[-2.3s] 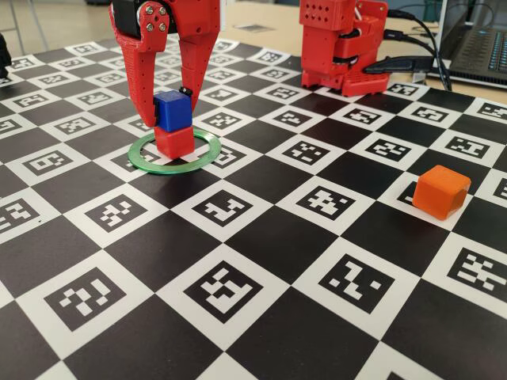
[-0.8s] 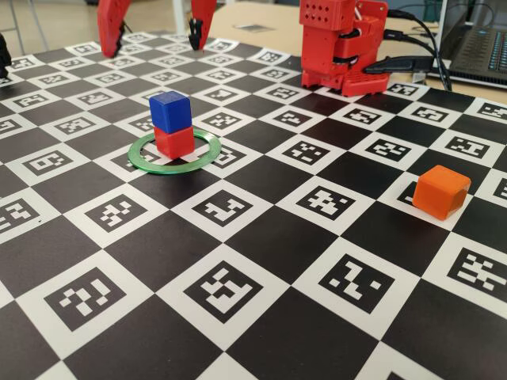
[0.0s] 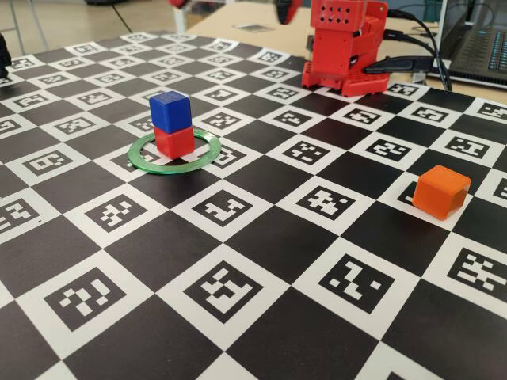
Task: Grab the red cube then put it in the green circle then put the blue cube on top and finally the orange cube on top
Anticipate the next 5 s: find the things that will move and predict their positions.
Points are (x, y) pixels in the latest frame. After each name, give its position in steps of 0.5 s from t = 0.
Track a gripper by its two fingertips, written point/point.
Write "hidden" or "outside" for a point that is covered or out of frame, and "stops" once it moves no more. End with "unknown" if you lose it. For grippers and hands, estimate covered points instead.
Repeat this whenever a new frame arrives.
red robot gripper: (179, 8)/(284, 24) (345, 34)/(410, 43) (469, 46)/(494, 51) (488, 78)/(500, 77) (449, 156)/(480, 138) (421, 200)/(457, 165) (405, 217)/(450, 176) (405, 220)/(456, 179) (403, 220)/(461, 181) (399, 218)/(463, 182) (399, 221)/(459, 183)

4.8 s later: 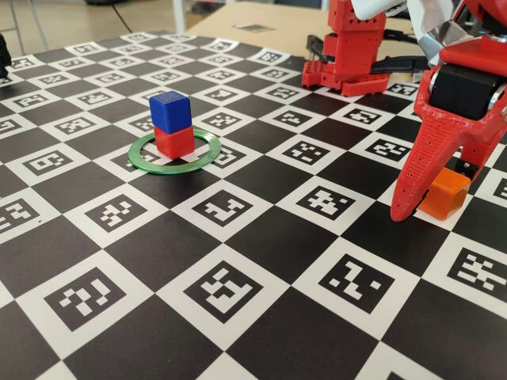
orange cube: (441, 192) (441, 192) (440, 192) (424, 182) (318, 102) (227, 24) (164, 12) (163, 22) (164, 32) (162, 41) (157, 56)
red robot gripper: (398, 221)/(461, 184) (400, 222)/(457, 183) (420, 211)/(452, 184) (403, 202)/(436, 174) (299, 125)/(330, 97) (209, 40)/(246, 20) (143, 28)/(184, 16) (142, 38)/(182, 26) (142, 48)/(183, 35) (140, 57)/(181, 44) (135, 72)/(175, 60)

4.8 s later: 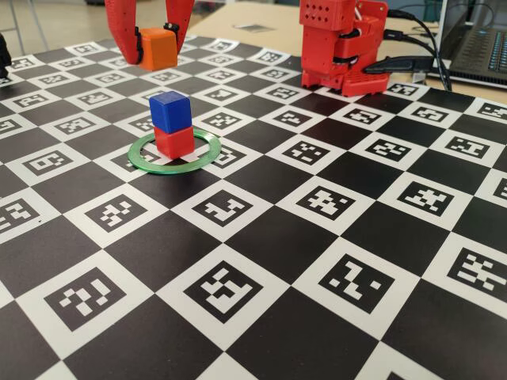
orange cube: (157, 49) (158, 67) (162, 73) (164, 75) (166, 79) stops
red robot gripper: (134, 64)/(175, 52) (136, 83)/(176, 70) (140, 89)/(180, 74) (142, 91)/(181, 77) (145, 95)/(184, 80) (148, 98)/(186, 83) (147, 98)/(185, 84) (146, 99)/(186, 84) (143, 102)/(192, 85) (131, 103)/(201, 81) (134, 45)/(189, 40)

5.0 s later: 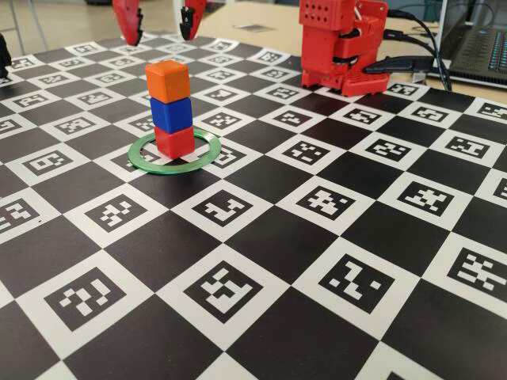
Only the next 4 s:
red robot gripper: (134, 45)/(189, 40) (167, 21)/(176, 26) (173, 13)/(179, 19) (221, 47)/(223, 47) (275, 76)/(270, 76) (278, 91)/(272, 91) (280, 102)/(274, 102) stops

